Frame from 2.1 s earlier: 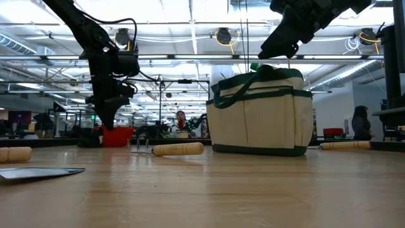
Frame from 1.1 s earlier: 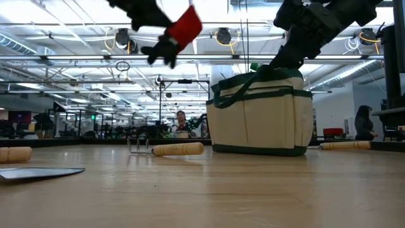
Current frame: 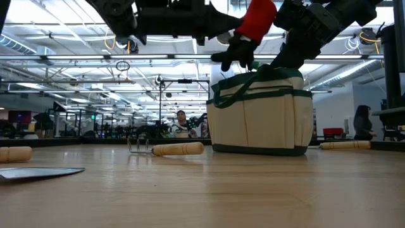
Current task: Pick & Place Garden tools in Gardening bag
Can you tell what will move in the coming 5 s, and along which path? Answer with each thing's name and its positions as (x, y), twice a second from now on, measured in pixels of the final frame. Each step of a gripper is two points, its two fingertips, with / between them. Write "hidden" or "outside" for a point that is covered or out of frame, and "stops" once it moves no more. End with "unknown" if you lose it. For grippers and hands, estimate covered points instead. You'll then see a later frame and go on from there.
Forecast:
red and black glove: (248, 35) (256, 47) (255, 66) (247, 69) (249, 70) (252, 73) (255, 80) (257, 84) hidden hidden hidden
robot's left gripper: (241, 22)/(241, 22) (248, 45)/(248, 45) (240, 67)/(240, 67) (227, 72)/(227, 72) (230, 67)/(229, 68) (232, 44)/(233, 47) (248, 44)/(248, 43) (249, 84)/(249, 84) (242, 55)/(242, 55) (254, 75)/(254, 75) (257, 105)/(257, 105)

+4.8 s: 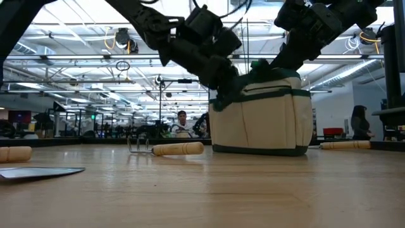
robot's left gripper: (256, 97)/(256, 97) (256, 107)/(256, 107) (254, 111)/(254, 110) (248, 89)/(246, 90) (217, 48)/(213, 49) (187, 41)/(182, 39) (159, 39)/(151, 39) (154, 28)/(147, 26) stops
robot's right gripper: (272, 71)/(271, 73) (272, 71)/(271, 73) (273, 68)/(272, 70) (275, 66)/(271, 71) (273, 62)/(268, 69) (271, 30)/(266, 40) (293, 61)/(294, 67) (320, 101)/(326, 102) (333, 122)/(339, 123) (336, 133)/(343, 133) (338, 138)/(342, 139)

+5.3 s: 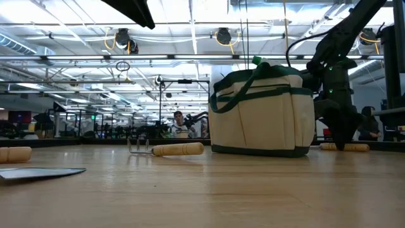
beige and green gardening bag: (262, 112) (262, 112) (262, 112) (262, 112) (262, 112) (263, 112) (271, 112) (278, 112) (282, 111) stops
wooden-handled hand cultivator: (335, 146) (331, 133) (327, 120) (311, 93) (284, 70) (261, 53) hidden hidden hidden hidden hidden
white bottle with green cap: (271, 74) (271, 74) (271, 74) (271, 74) (271, 74) (272, 74) (277, 74) (282, 74) stops
robot's right gripper: (338, 141)/(341, 141) (335, 135)/(337, 135) (334, 118)/(335, 117) (313, 92)/(314, 92) (294, 70)/(295, 70) (268, 63)/(270, 64) (277, 80)/(279, 81) (288, 86)/(290, 87) (286, 88)/(287, 88) (273, 79)/(274, 85) (268, 88)/(269, 94)

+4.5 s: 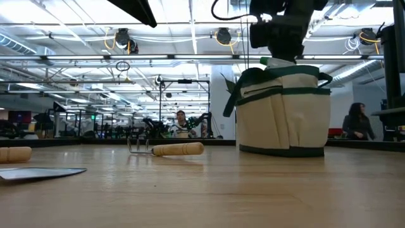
robot's left gripper: (156, 27)/(149, 24) (156, 27)/(149, 24) (156, 27)/(149, 24) (160, 29)/(154, 25) (217, 50)/(213, 52) (238, 60)/(239, 62) (238, 61)/(238, 63) (239, 59)/(238, 61) (234, 63)/(234, 66) (237, 62)/(236, 63) (238, 61)/(232, 65)
robot's right gripper: (273, 79)/(274, 85) (268, 88)/(269, 94) (263, 101)/(264, 104) (263, 89)/(263, 92) (262, 80)/(261, 87) (264, 78)/(262, 85) (253, 79)/(252, 84) (253, 82)/(251, 88) (250, 83)/(250, 83) (257, 90)/(257, 90) (258, 92)/(258, 92)

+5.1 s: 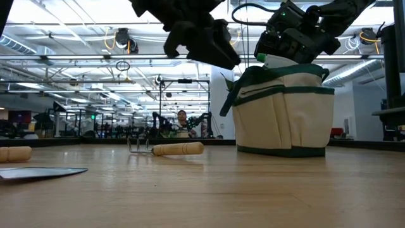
beige and green gardening bag: (283, 111) (282, 111) (282, 111) (282, 111) (282, 111) (276, 110) (272, 109) stops
robot's left gripper: (239, 62)/(233, 67) (247, 79)/(242, 86) (246, 75)/(243, 79) (253, 71)/(250, 74) (252, 85)/(252, 85) (254, 71)/(253, 72) (232, 34)/(231, 36) (196, 8)/(194, 6) (194, 9)/(192, 7) (192, 12)/(190, 10) outside
robot's right gripper: (258, 92)/(258, 92) (259, 92)/(259, 92) (259, 92)/(259, 92) (259, 92)/(259, 92) (258, 92)/(258, 92) (258, 90)/(258, 90) (258, 86)/(257, 89) (259, 82)/(257, 88) stops

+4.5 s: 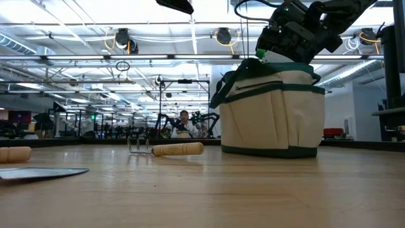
robot's left gripper: (192, 12)/(190, 10) outside outside (146, 2)/outside (137, 4)/(134, 0) (133, 39)/(126, 36) (156, 59)/(151, 54) (181, 97)/(174, 95) (184, 126)/(178, 126) (182, 134)/(168, 135) (185, 153)/(171, 157)
robot's right gripper: (259, 82)/(257, 87) (259, 82)/(257, 87) (258, 81)/(256, 87) (252, 56)/(250, 62) (266, 12)/(263, 20) (271, 2)/(267, 7) outside/(265, 12) (275, 0)/(265, 14) (275, 1)/(265, 15) (275, 1)/(265, 15) (276, 4)/(267, 19)

